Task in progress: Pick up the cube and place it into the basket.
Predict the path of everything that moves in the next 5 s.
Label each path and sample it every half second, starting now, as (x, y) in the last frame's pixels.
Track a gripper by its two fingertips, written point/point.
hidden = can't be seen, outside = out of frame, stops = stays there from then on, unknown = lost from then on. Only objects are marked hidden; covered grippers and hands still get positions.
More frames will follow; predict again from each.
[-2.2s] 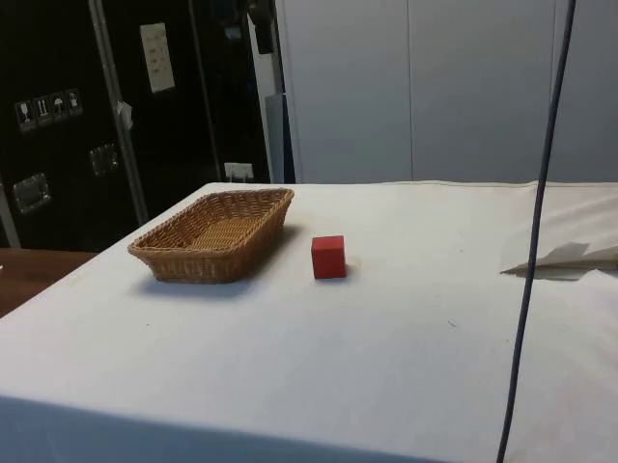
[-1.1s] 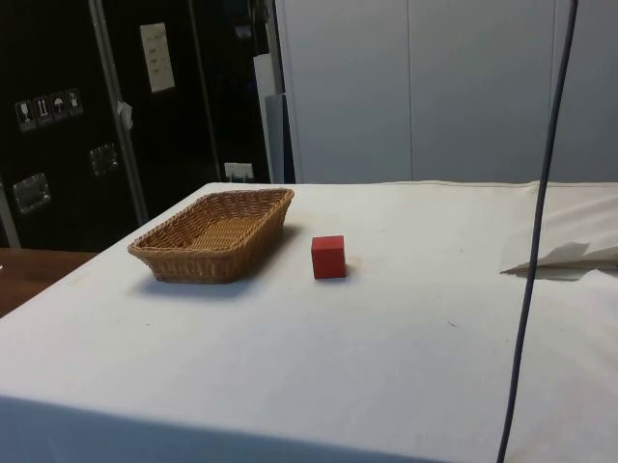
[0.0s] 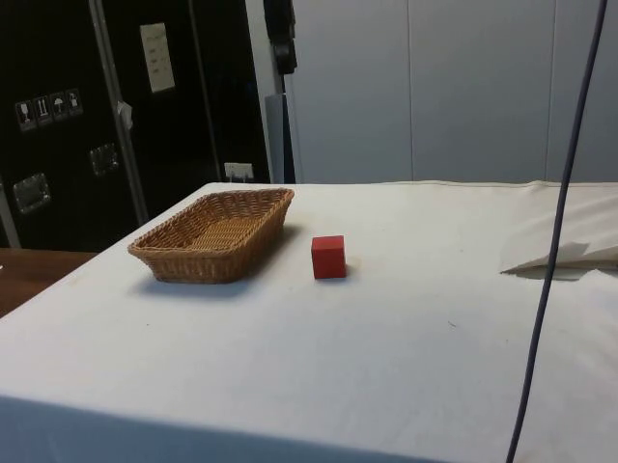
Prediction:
black two-finger gripper: (286, 71)/(291, 65) (299, 82)/(301, 74) (307, 97)/(308, 86) (315, 120)/(316, 106) (321, 146)/(321, 129) (324, 171)/(323, 152) (325, 191)/(324, 169) (324, 214)/(323, 189) (324, 241)/(323, 213) (325, 254)/(324, 226) (325, 256)/(324, 230)

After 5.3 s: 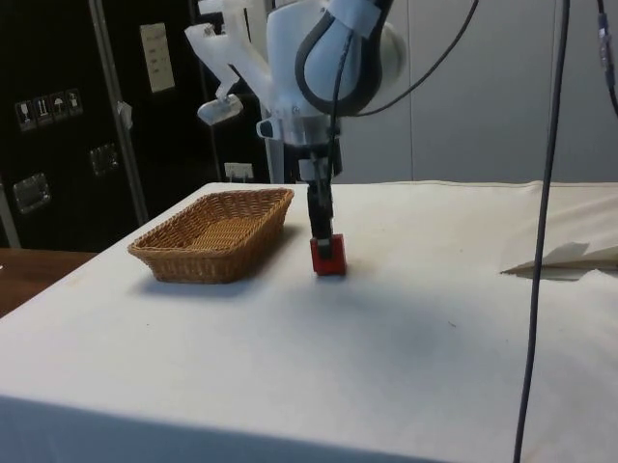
red cube: (328, 255) (330, 258) (330, 259) (330, 259) (330, 259) (330, 259) (329, 259) (325, 247) (320, 214) (318, 196) (317, 177)
black two-finger gripper: (325, 257)/(324, 232) (330, 246)/(329, 220) (328, 246)/(327, 219) (329, 262)/(327, 233) (330, 272)/(329, 243) (329, 273)/(328, 249) (329, 273)/(328, 255) (324, 262)/(324, 244) (320, 227)/(320, 212) (318, 207)/(318, 193) (316, 187)/(317, 175)

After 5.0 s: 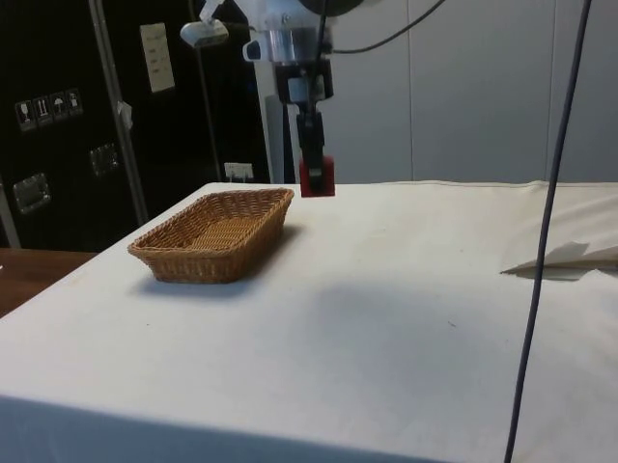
red cube: (317, 177) (316, 141) (315, 108) (313, 95) (290, 92) (262, 95) (230, 100) (200, 107) (190, 112) (192, 122) (192, 139)
black two-finger gripper: (316, 187)/(317, 175) (314, 150)/(315, 139) (313, 117)/(314, 108) (311, 103)/(312, 95) (288, 101)/(292, 94) (258, 104)/(265, 97) (225, 110)/(235, 102) (194, 117)/(208, 109) (184, 123)/(199, 114) (185, 131)/(200, 123) (185, 150)/(200, 140)

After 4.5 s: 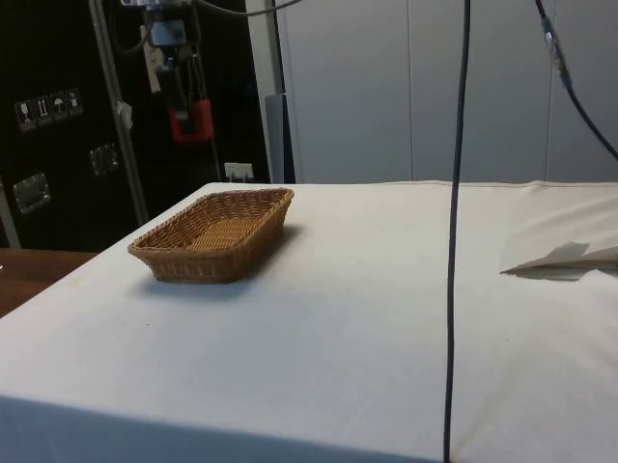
red cube: (192, 122) (192, 139) (193, 162) (194, 183) (201, 204) (205, 223) (209, 234) (209, 239) stops
black two-finger gripper: (185, 131)/(200, 123) (185, 150)/(200, 140) (186, 174)/(201, 162) (188, 196)/(203, 183) (193, 219)/(208, 204) (197, 239)/(212, 222) (200, 251)/(214, 234) (199, 257)/(217, 236) (194, 255)/(219, 228) (189, 240)/(215, 214) (182, 215)/(209, 192)

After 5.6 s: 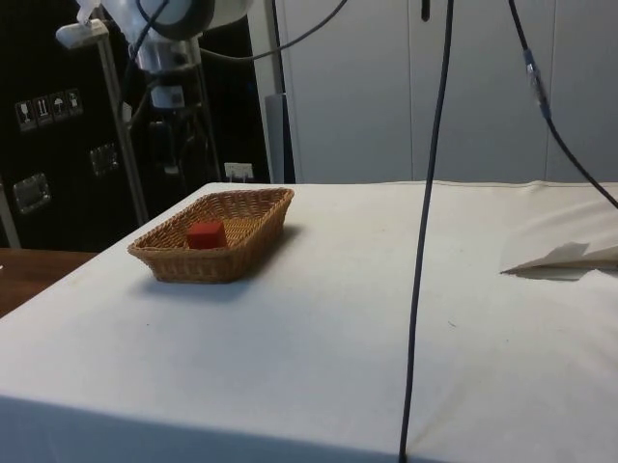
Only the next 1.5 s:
black two-finger gripper: (174, 185)/(202, 165) (170, 157)/(198, 140) (173, 152)/(201, 136) (187, 139)/(212, 124)

